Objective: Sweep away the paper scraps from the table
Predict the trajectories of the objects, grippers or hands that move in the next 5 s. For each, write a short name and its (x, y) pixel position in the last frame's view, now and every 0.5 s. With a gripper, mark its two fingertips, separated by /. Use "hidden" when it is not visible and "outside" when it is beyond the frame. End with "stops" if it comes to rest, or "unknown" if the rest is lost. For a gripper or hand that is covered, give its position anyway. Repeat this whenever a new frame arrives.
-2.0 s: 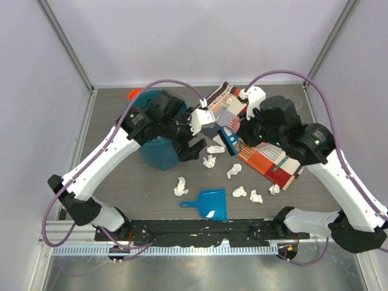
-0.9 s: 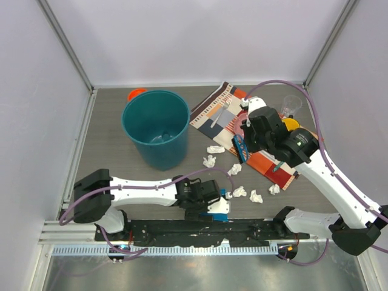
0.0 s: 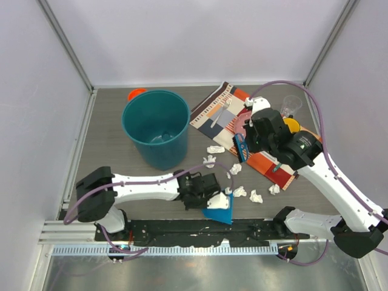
blue dustpan: (215, 207) (200, 144) (175, 121) (177, 127) (186, 161) (185, 195) (181, 194) (182, 188) (185, 184) (188, 181) (185, 178)
blue hand brush: (241, 147) (242, 147) (177, 187) (187, 183) (212, 165) (236, 143) (226, 143) (217, 152) (211, 159) (209, 166) (218, 146)
white paper scrap: hidden (181, 187) (181, 187) (191, 180) (205, 171) (205, 173) (205, 174) (204, 178) (204, 182) (203, 185) (206, 182)
white paper scrap: (209, 161) (209, 161) hidden hidden (209, 161) (210, 161) (209, 162) (207, 168) (202, 174) (195, 180) (194, 175)
white paper scrap: (215, 149) (215, 149) hidden (215, 149) (215, 149) (215, 149) (214, 151) (208, 159) (205, 164) (203, 160) (205, 159)
robot's left gripper: (194, 202)/(194, 203) (178, 156)/(178, 158) (151, 136)/(152, 138) (152, 141)/(153, 143) (161, 169)/(162, 170) (162, 198)/(162, 200) (161, 196)/(161, 197) (159, 190)/(160, 191) (167, 188)/(167, 189) stops
robot's right gripper: (248, 140)/(249, 140) (253, 141)/(254, 141) (189, 176)/(190, 176) (193, 175)/(194, 175) (220, 161)/(221, 161) (238, 136)/(239, 135) (226, 135)/(227, 134) (217, 146)/(218, 145) (215, 154)/(216, 154) (214, 159)/(216, 159) (223, 136)/(225, 136)

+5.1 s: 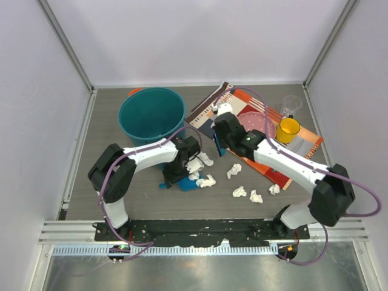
blue dustpan: (185, 178) (188, 175) (189, 174) (198, 165) (207, 141) (206, 115) (166, 80) (139, 79) (133, 76) (167, 91) (185, 143)
blue hand brush: (219, 144) (209, 160) (208, 164) (237, 131) (252, 135) (250, 137) (246, 138) (241, 140) (243, 149) (250, 164) (246, 165)
white paper scrap: (206, 181) (211, 178) (211, 181) (215, 181) stops
white paper scrap: (194, 175) (196, 173) (194, 173) (200, 163) (202, 141) (200, 118) (172, 89) hidden hidden hidden hidden
white paper scrap: (206, 159) (201, 168) hidden (219, 164) stops
robot's left gripper: (168, 186)/(169, 187) (170, 183)/(170, 184) (172, 182)/(173, 183) (180, 174)/(181, 175) (189, 154)/(189, 155) (186, 133)/(187, 134) (132, 100)/(133, 102) (116, 93)/(116, 94) (112, 86)/(112, 87) (140, 99)/(141, 101) (167, 189)/(168, 190)
robot's right gripper: (222, 138)/(223, 137) (213, 153)/(214, 152) (213, 155)/(215, 155) (248, 131)/(249, 131) (262, 135)/(263, 135) (260, 137)/(262, 137) (255, 139)/(257, 139) (251, 139)/(253, 139) (251, 146)/(253, 146) (255, 156)/(256, 156) (252, 156)/(253, 156)

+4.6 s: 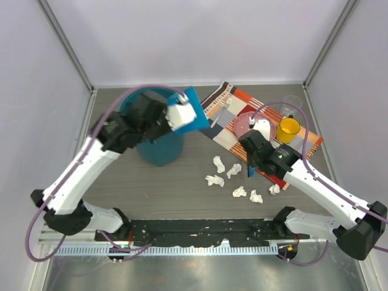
blue dustpan: (185, 113) (185, 152) (185, 191) (191, 183) (195, 178) (194, 175) (193, 176) (192, 175) (191, 174) stops
blue hand brush: (250, 165) (245, 165) (239, 165) (227, 170) (220, 171) (224, 164) (215, 143) (209, 134) (213, 150) (215, 146) (208, 140)
white paper scrap: (215, 181) (215, 181) (215, 181) (213, 181) (202, 181) (196, 179) (195, 180) (194, 179) (192, 178) stops
white paper scrap: (234, 170) (231, 170) (229, 170) (217, 171) hidden hidden hidden hidden hidden hidden hidden
robot's left gripper: (159, 125)/(160, 127) (165, 198)/(165, 199) (164, 197)/(164, 198) (171, 187)/(171, 188) (176, 183)/(176, 184) (176, 181)/(176, 182) (174, 182)/(175, 183) (174, 182)/(174, 183) (172, 180)/(173, 181) stops
robot's right gripper: (254, 157)/(256, 157) (250, 155)/(252, 155) (244, 157)/(246, 157) (234, 162)/(235, 162) (221, 165)/(223, 165) (232, 157)/(234, 157) (232, 132)/(233, 132) (215, 129)/(217, 129) (221, 143)/(222, 143) (225, 140)/(226, 140) (212, 138)/(213, 138)

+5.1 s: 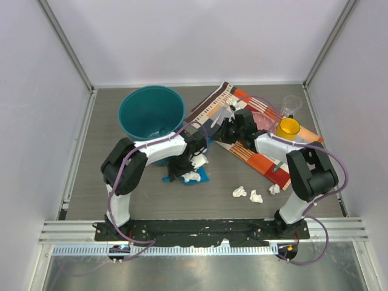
blue dustpan: (190, 173) (191, 171) (193, 168) (194, 167) (192, 166) (193, 165) (199, 161) (206, 149) (208, 130) (203, 111) (188, 95)
blue hand brush: (207, 141) (213, 143) (219, 144) (222, 147) (215, 153) (216, 152) (241, 138) (260, 133) (263, 136) (261, 137) (259, 138)
white paper scrap: (191, 176) (193, 175) (194, 173) (195, 172) (194, 171) (195, 170) (200, 166) (208, 154) (208, 136) (203, 118) (188, 105)
white paper scrap: hidden hidden (207, 153) (207, 153) hidden hidden (211, 144) (215, 133) (215, 113) (208, 92) (202, 76)
robot's left gripper: (171, 179)/(171, 180) (171, 178)/(171, 179) (173, 177)/(174, 178) (176, 175)/(176, 176) (174, 175)/(174, 176) (174, 172)/(175, 173) (181, 170)/(181, 171) (191, 156)/(192, 157) (192, 149)/(192, 150) (193, 140)/(193, 141) (169, 105)/(170, 107)
robot's right gripper: (213, 138)/(214, 139) (218, 151)/(220, 151) (225, 142)/(226, 142) (235, 139)/(237, 139) (223, 140)/(224, 140) (222, 146)/(223, 146) (253, 131)/(254, 131) (272, 132)/(274, 133) (272, 135)/(273, 135) (270, 135)/(272, 136) (269, 137)/(270, 137)

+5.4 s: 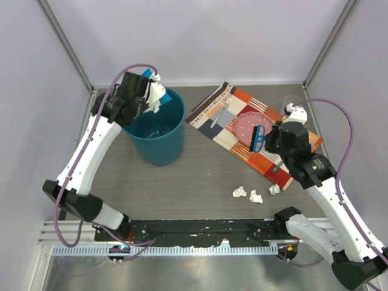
blue dustpan: (152, 90) (131, 86) (133, 79) (182, 131) (196, 162) (195, 175) (194, 187) (192, 189) (194, 188) stops
blue hand brush: (258, 139) (254, 140) (257, 149) hidden hidden hidden (262, 176) (260, 167) (277, 181) (272, 192) (245, 187)
white paper scrap: (153, 106) (142, 126) hidden hidden hidden hidden hidden hidden hidden hidden hidden
white paper scrap: (274, 189) (274, 189) (274, 189) (274, 189) (271, 189) (267, 190) (263, 190) (264, 189) (264, 189) (264, 189) hidden
robot's left gripper: (126, 109)/(128, 110) (104, 101)/(105, 102) (104, 97)/(105, 99) (163, 137)/(164, 139) (180, 187)/(180, 188) (177, 199)/(177, 200) (173, 193)/(174, 195) (172, 191)/(172, 193) (174, 190)/(174, 191) (175, 188)/(175, 189) (177, 191)/(177, 193)
robot's right gripper: (268, 137)/(269, 137) (265, 137)/(267, 137) (262, 145)/(264, 145) (289, 146)/(291, 146) (294, 171)/(295, 170) (280, 179)/(281, 178) (263, 169)/(264, 168) (260, 149)/(262, 148) (281, 163)/(283, 164) (275, 184)/(276, 184) (240, 179)/(242, 179)

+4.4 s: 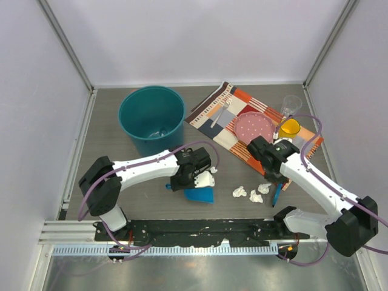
blue dustpan: (195, 187) (196, 187) (196, 186) (196, 184) (191, 180) (189, 176) (191, 172) (196, 169) (201, 166) (209, 161) (213, 144)
blue hand brush: (277, 193) (250, 188) (222, 183) (225, 183) (222, 154) (214, 156) (213, 160) (219, 157) (231, 144) (242, 143) (244, 147)
white paper scrap: (239, 192) hidden hidden hidden hidden hidden hidden (196, 170) (199, 168) (204, 166) (207, 152)
white paper scrap: (256, 196) hidden hidden hidden hidden hidden hidden (198, 175) (200, 173) (206, 171) (210, 157)
white paper scrap: (264, 189) hidden hidden hidden (205, 170) hidden hidden hidden hidden hidden hidden
robot's left gripper: (175, 188)/(175, 189) (176, 193)/(176, 194) (178, 189)/(178, 190) (177, 186)/(177, 187) (169, 183)/(170, 184) (169, 180)/(169, 181) (170, 176)/(171, 177) (176, 177)/(176, 178) (181, 175)/(182, 176) (188, 169)/(188, 170) (190, 157)/(191, 158)
robot's right gripper: (279, 182)/(280, 182) (245, 180)/(247, 180) (224, 171)/(225, 172) (232, 174)/(233, 174) (235, 141)/(237, 141) (218, 143)/(219, 142) (214, 154)/(215, 154) (222, 154)/(223, 154) (240, 137)/(242, 137) (252, 139)/(253, 139) (253, 142)/(255, 142)

